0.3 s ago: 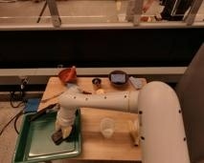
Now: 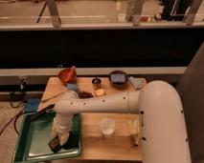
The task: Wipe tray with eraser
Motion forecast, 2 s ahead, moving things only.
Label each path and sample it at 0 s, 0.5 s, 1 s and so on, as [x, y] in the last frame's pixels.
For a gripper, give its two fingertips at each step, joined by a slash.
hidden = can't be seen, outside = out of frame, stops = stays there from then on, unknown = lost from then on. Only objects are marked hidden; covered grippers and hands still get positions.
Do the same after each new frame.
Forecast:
dark rectangular eraser: [57, 143] [45, 146] [39, 143] [45, 134] [52, 130]
robot's right gripper: [57, 142]/[56, 141] [41, 147]/[40, 146] [34, 145]/[33, 144] [41, 133]/[40, 132] [55, 130]/[54, 129]

